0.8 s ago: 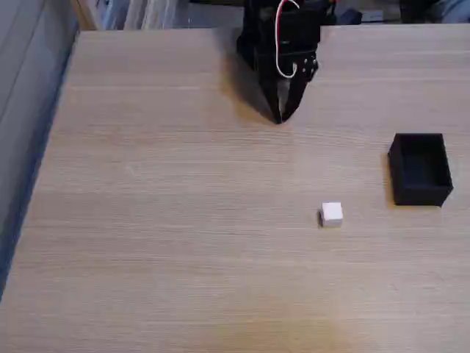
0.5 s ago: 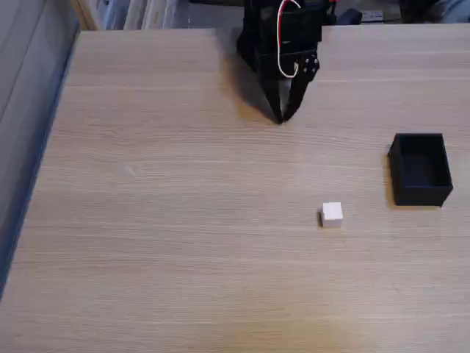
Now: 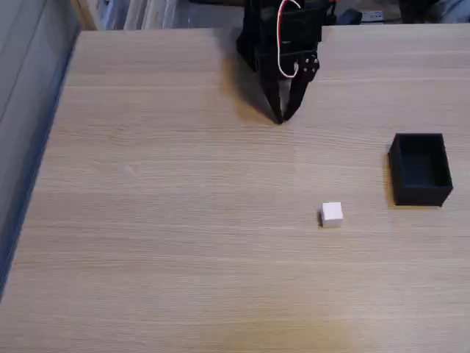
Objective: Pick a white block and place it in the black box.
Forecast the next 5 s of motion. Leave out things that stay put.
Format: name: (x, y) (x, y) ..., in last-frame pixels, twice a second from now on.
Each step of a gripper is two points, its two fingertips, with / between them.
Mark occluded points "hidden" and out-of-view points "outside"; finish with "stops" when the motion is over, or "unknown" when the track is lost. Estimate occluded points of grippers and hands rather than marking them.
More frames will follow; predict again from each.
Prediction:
white block: (331, 215) (331, 215) (331, 215) (331, 215) (331, 215) (331, 215) (331, 215) (331, 215) (330, 214) (326, 212) (321, 210)
gripper: (283, 120)/(283, 120) (284, 120)/(284, 120) (282, 119)/(282, 119) (297, 115)/(299, 115) (313, 131)/(342, 128) (317, 156)/(352, 155) (318, 188)/(354, 189) (318, 208)/(354, 210) (312, 216)/(347, 220) (312, 219)/(340, 221) (312, 211)/(325, 211)

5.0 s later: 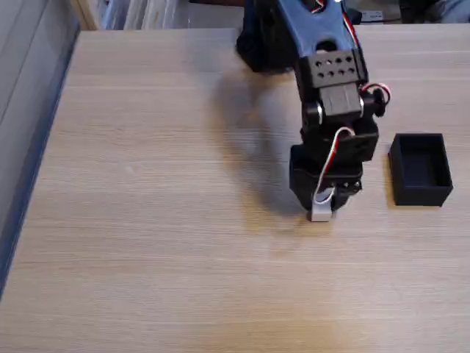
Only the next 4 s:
white block: (321, 210) (319, 140) (381, 101) (420, 120) (430, 153) (415, 160) (411, 160) stops
gripper: (312, 211)/(325, 211) (311, 149)/(324, 147) (372, 103)/(383, 97) (408, 130)/(420, 124) (427, 152)/(440, 145) (415, 160)/(425, 155) (357, 140)/(357, 140) (288, 132)/(288, 132) (280, 120)/(280, 120)

